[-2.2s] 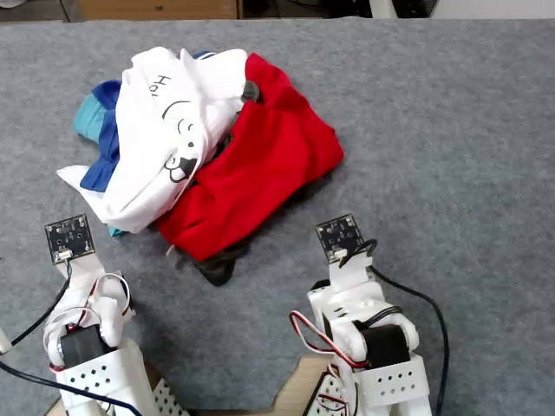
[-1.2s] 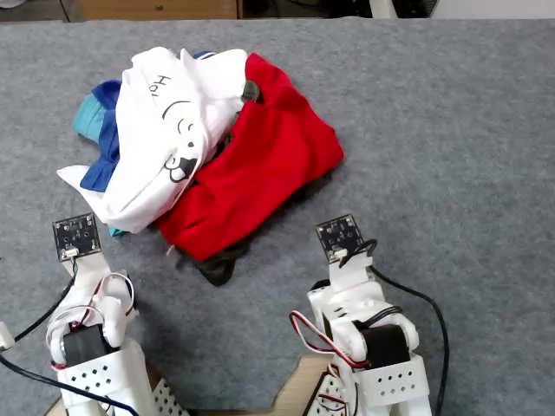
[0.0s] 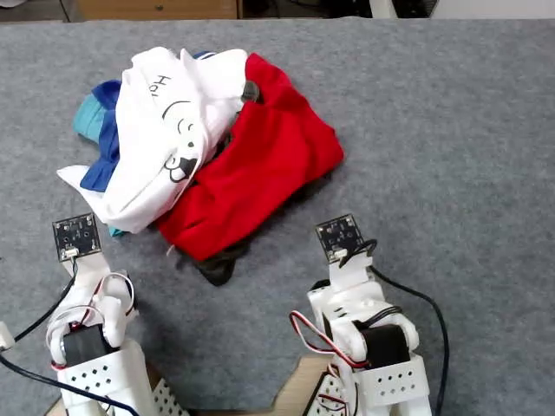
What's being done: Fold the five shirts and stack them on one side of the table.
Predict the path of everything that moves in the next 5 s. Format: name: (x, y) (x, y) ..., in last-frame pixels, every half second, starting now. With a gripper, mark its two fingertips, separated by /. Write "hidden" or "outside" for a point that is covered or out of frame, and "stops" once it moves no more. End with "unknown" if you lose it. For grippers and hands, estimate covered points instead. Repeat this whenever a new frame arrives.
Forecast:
red shirt: (256, 163) (256, 163) (256, 163) (256, 163) (256, 163) (255, 160) (269, 154) (314, 144) (359, 136) stops
white printed shirt: (160, 133) (160, 133) (160, 133) (160, 133) (160, 133) (161, 132) (161, 130) (159, 128) (157, 127) (143, 125) (106, 125)
dark olive shirt: (229, 179) (229, 179) (229, 179) (229, 179) (229, 179) (229, 179) (229, 179) (229, 179) (229, 179) (222, 179) (203, 179)
teal shirt: (111, 156) (111, 156) (111, 156) (111, 156) (111, 156) (111, 156) (110, 156) (109, 156) (109, 156) (98, 158) (71, 164)
left gripper: (109, 298)/(120, 296) (103, 299)/(118, 283) (99, 300)/(116, 274) (76, 270)/(103, 240) (67, 237)/(102, 205) (118, 189)/(153, 170) (134, 165)/(156, 155) (116, 146)/(126, 141) (135, 127)/(145, 122) (163, 125)/(173, 122) (89, 120)/(100, 116)
right gripper: (331, 291)/(342, 288) (329, 292)/(340, 288) (323, 295)/(335, 289) (325, 244)/(347, 239) (319, 197)/(347, 193) (273, 168)/(295, 160) (291, 142)/(305, 137) (364, 123)/(374, 122) (421, 114)/(431, 117) stops

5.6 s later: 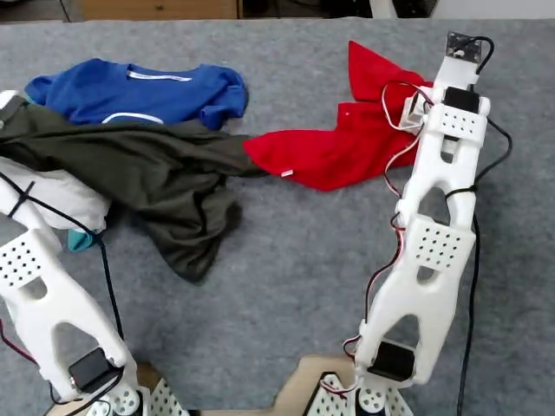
white printed shirt: (42, 173) (45, 160) (49, 158) (55, 156) (71, 142) (75, 142) (58, 167) (45, 183) (42, 172) (36, 175) (32, 194)
dark olive shirt: (149, 172) (162, 178) (164, 178) (163, 177) (172, 180) (171, 180) (161, 179) (155, 178) (162, 179) (152, 181) (122, 176)
blue shirt: (137, 104) (137, 104) (137, 104) (137, 104) (137, 104) (135, 104) (128, 106) (121, 107) (121, 107) (120, 107) (103, 109)
teal shirt: (57, 198) hidden hidden (61, 198) (61, 198) (60, 198) (57, 203) (54, 206) (50, 206) hidden hidden
left gripper: (0, 127)/(0, 120) (54, 106)/(64, 101) (68, 110)/(78, 104) (72, 112)/(82, 106) (149, 109)/(159, 106) (142, 128)/(153, 124) (65, 138)/(77, 130) (23, 136)/(40, 124) (114, 145)/(143, 135) (116, 151)/(134, 147) (53, 136)/(63, 131)

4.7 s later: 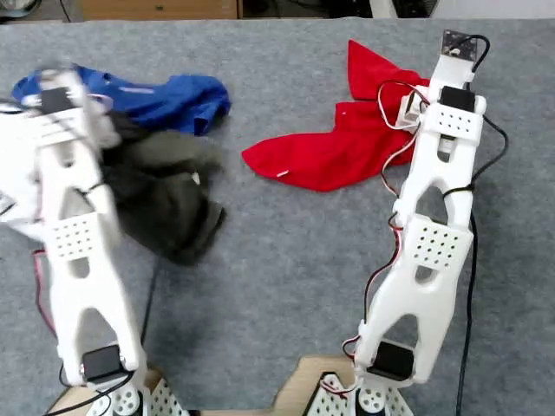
white printed shirt: (33, 179) (31, 205) (33, 210) stops
dark olive shirt: (144, 182) (108, 172) (102, 169) (122, 171) (128, 169) (129, 166) (130, 163) (132, 166) (135, 170) (140, 176) (143, 174)
blue shirt: (120, 107) (92, 109) stops
left gripper: (94, 144)/(104, 140) (26, 130)/(36, 125) (111, 122)/(129, 117) (158, 142)/(178, 140) (141, 140)/(155, 137) (133, 132)/(143, 129) (133, 125)/(144, 122) (141, 133)/(152, 131) (146, 139)/(157, 137) (149, 157)/(160, 156) (149, 174)/(160, 170)

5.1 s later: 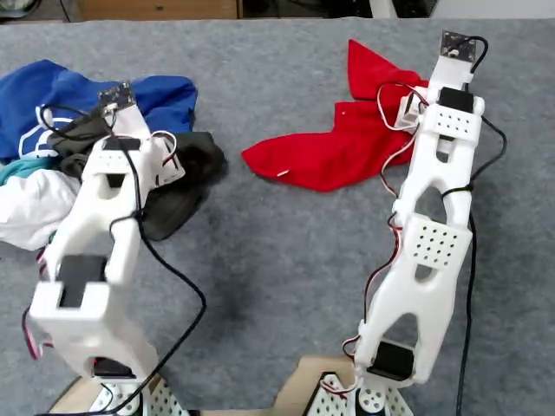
red shirt: (356, 132) (356, 132) (356, 132) (356, 132) (356, 132) (356, 132) (356, 132) (356, 132) (353, 133) (341, 137) (329, 142)
dark olive shirt: (144, 174) (101, 165) (50, 144) (50, 131) (60, 140) (57, 139) (54, 135) (48, 133) (46, 133) (57, 138) (68, 143)
left gripper: (149, 177)/(160, 173) (94, 156)/(104, 151) (10, 113)/(21, 106) (6, 73)/(20, 61) (12, 57)/(44, 27) (67, 81)/(104, 57) (79, 118)/(98, 109) (43, 98)/(57, 90) (20, 92)/(31, 82) (51, 134)/(67, 118) (83, 176)/(103, 155)
right gripper: (416, 114)/(426, 117) (416, 114)/(426, 117) (416, 114)/(426, 117) (415, 114)/(424, 117) (413, 114)/(422, 116) (413, 114)/(422, 116) (413, 114)/(422, 116) (413, 114)/(422, 116) (409, 113)/(418, 116) (389, 113)/(398, 114) (368, 113)/(378, 112)

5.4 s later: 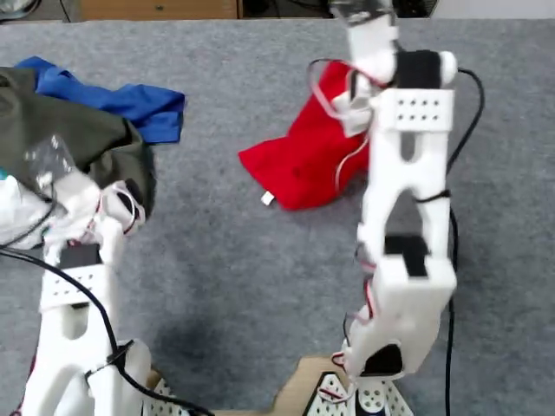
red shirt: (319, 146) (302, 174) (299, 180) (301, 180) (305, 178) (309, 176) (309, 176) (332, 183) (372, 196) (380, 194) (380, 191)
left gripper: (108, 210)/(132, 184) (108, 218)/(132, 195) (108, 220)/(131, 198) (108, 220)/(130, 199) (116, 222)/(139, 206) (122, 226)/(144, 215) (119, 237)/(137, 231) (116, 242)/(132, 238) (114, 243)/(130, 240) (190, 225)/(216, 222) (248, 211)/(281, 208)
right gripper: (352, 113)/(362, 111) (329, 159)/(339, 154) (331, 176)/(341, 171) (340, 185)/(350, 182) (347, 183)/(357, 180) (352, 180)/(362, 178) (352, 180)/(362, 178) (379, 185)/(390, 183) (425, 194)/(435, 192) (433, 191)/(443, 191) (432, 188)/(442, 188)

